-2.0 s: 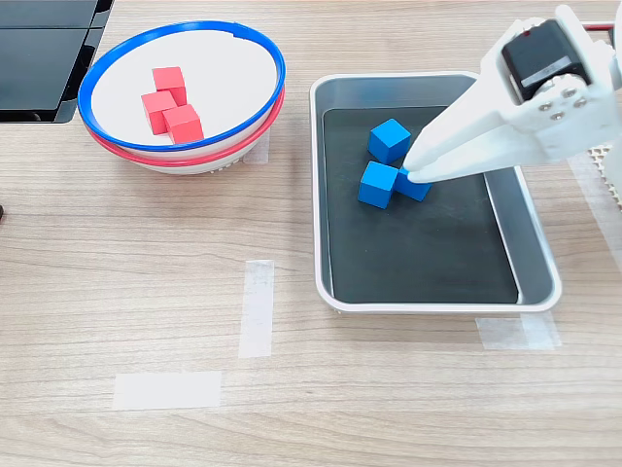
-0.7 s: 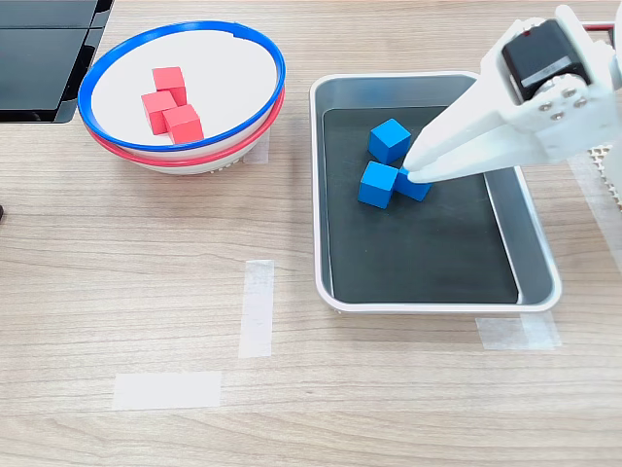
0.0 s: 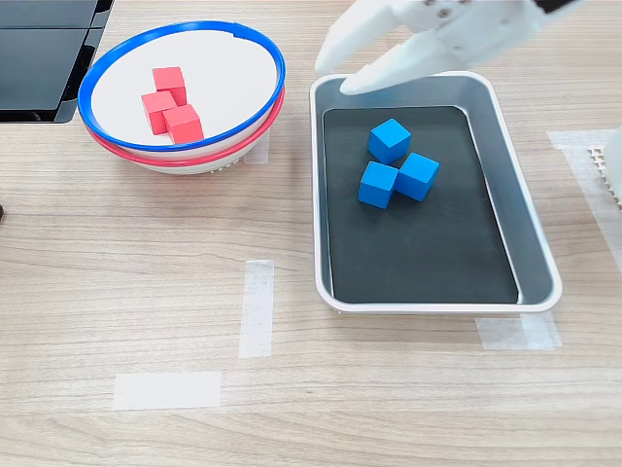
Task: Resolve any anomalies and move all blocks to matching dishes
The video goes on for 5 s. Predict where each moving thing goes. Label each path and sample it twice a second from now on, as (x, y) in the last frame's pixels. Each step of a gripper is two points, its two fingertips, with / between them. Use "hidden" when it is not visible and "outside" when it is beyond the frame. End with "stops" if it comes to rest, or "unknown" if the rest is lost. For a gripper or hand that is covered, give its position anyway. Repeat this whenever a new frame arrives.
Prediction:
blue-rimmed white bowl: (182, 91) (180, 89) (172, 82) (159, 72) (135, 55) (126, 105) (128, 200) (129, 294) (142, 293) (142, 293) (138, 297)
red cube: (170, 86) (169, 85) (160, 78) (143, 64) (117, 45) (105, 93) (101, 184) (97, 275) (113, 270) (133, 266) (130, 270)
red cube: (159, 112) (159, 111) (153, 106) (138, 95) (115, 79) (105, 130) (105, 224) (104, 319) (116, 314) (138, 308) (134, 312)
red cube: (183, 125) (182, 124) (177, 117) (166, 108) (147, 91) (142, 141) (144, 234) (147, 328) (156, 329) (177, 322) (174, 325)
white robot gripper: (318, 68)/(342, 91) (252, 65)/(289, 83) (243, 61)/(271, 79) (240, 57)/(260, 78) (225, 25)/(241, 49) (223, 62)/(238, 83) (229, 145)/(246, 158) (236, 228)/(255, 233) (260, 242)/(280, 244) (259, 224)/(283, 221) (204, 195)/(233, 197)

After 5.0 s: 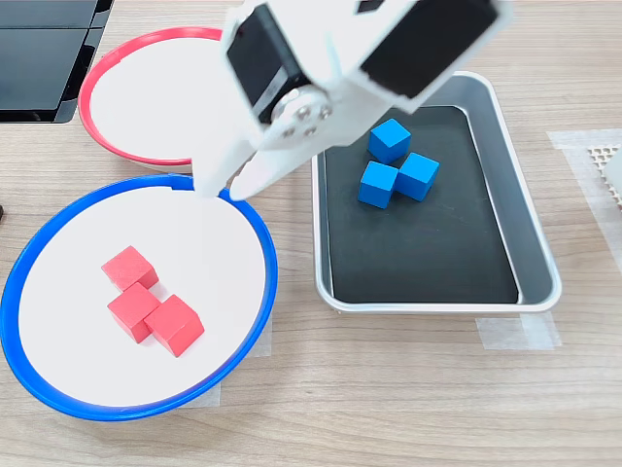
red cube: (174, 325) (175, 327) (170, 300) (194, 116) (194, 112) (192, 122) stops
blue cube: (390, 141) hidden (390, 141) (390, 141) (390, 141) (391, 141) (392, 142) (394, 142) (286, 219) (198, 284) (194, 299)
white robot gripper: (204, 195)/(233, 197) (156, 323)/(199, 297) (144, 319)/(189, 291) (173, 125)/(226, 114) (205, 70)/(261, 76) (258, 93)/(306, 93) (316, 123)/(355, 113) (374, 154)/(404, 132) (261, 228)/(301, 205) (166, 290)/(215, 263) (139, 301)/(196, 266)

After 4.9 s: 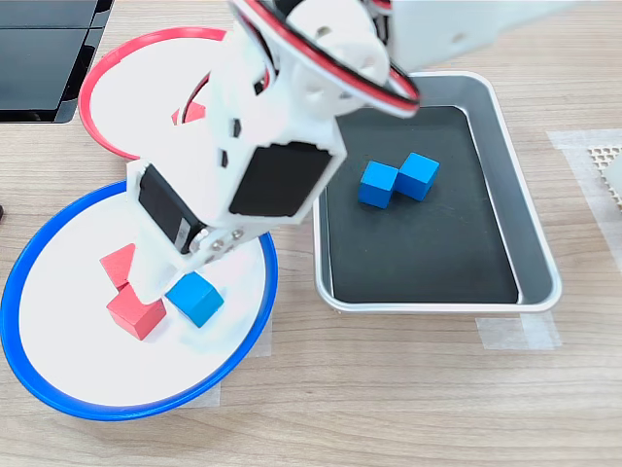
red cube: (136, 310) (136, 310) (161, 215) (185, 119) (223, 64) (224, 106) (222, 107) (222, 107) (222, 107) hidden hidden
blue cube: (194, 299) (194, 299) (196, 307) (198, 315) stops
blue cube: (378, 185) (378, 185) (378, 185) (378, 185) (378, 185) (378, 185) (375, 184) (359, 182) (325, 197) (216, 279) (130, 342)
white robot gripper: (144, 300)/(201, 265) (119, 305)/(176, 270) (140, 216)/(194, 195) (161, 128)/(212, 121) (203, 66)/(246, 65) (234, 84)/(281, 76) (328, 134)/(370, 99) (340, 174)/(372, 139) (325, 221)/(352, 186) (201, 299)/(240, 266) (98, 341)/(156, 314)

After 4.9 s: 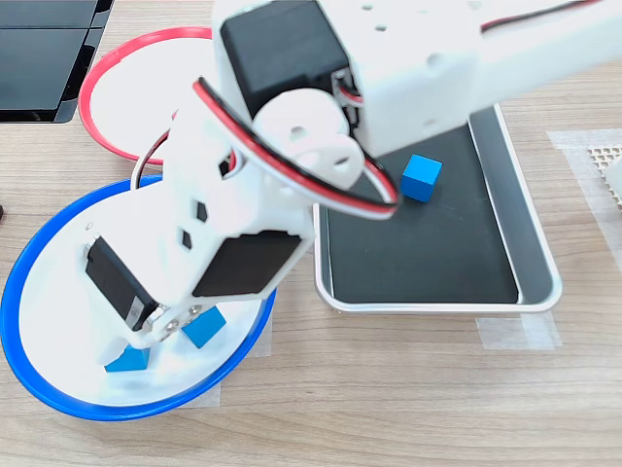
red cube: hidden (129, 271) (129, 271) (154, 182) (178, 92) (183, 68) (169, 113) (169, 113) (169, 113) (169, 113) hidden
red cube: (192, 122) hidden hidden hidden hidden (191, 127) (188, 134) (188, 134) (188, 134) (188, 134) hidden
blue cube: (128, 345) (135, 327) stops
blue cube: (420, 178) (420, 178) (420, 178) (420, 178) (420, 178) (420, 178) (420, 178) (407, 172) (375, 156) (342, 140) (237, 183)
white robot gripper: (102, 361)/(151, 330) (83, 263)/(176, 250) (87, 275)/(155, 255) (118, 181)/(179, 173) (150, 87)/(202, 90) (159, 29)/(215, 44) (214, 54)/(288, 68) (316, 97)/(392, 104) (311, 109)/(377, 118) (305, 122)/(361, 132) (209, 179)/(264, 184)

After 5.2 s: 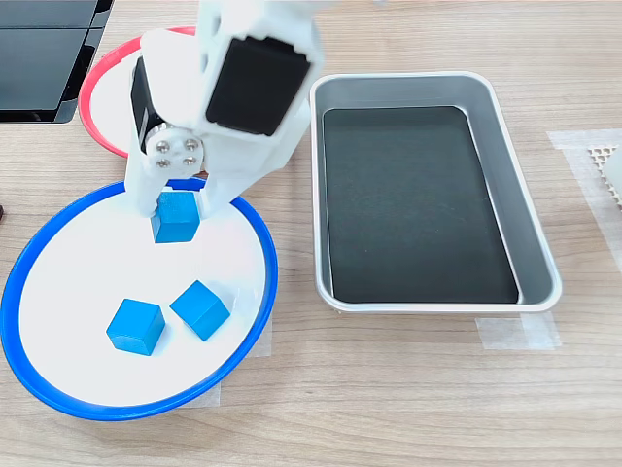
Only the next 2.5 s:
blue cube: (175, 217) (140, 278) (133, 290) stops
white robot gripper: (147, 214)/(204, 216) (127, 174)/(162, 181) (203, 162)/(226, 171) (302, 156)/(316, 167) (401, 151)/(406, 162) (401, 151)/(406, 162)

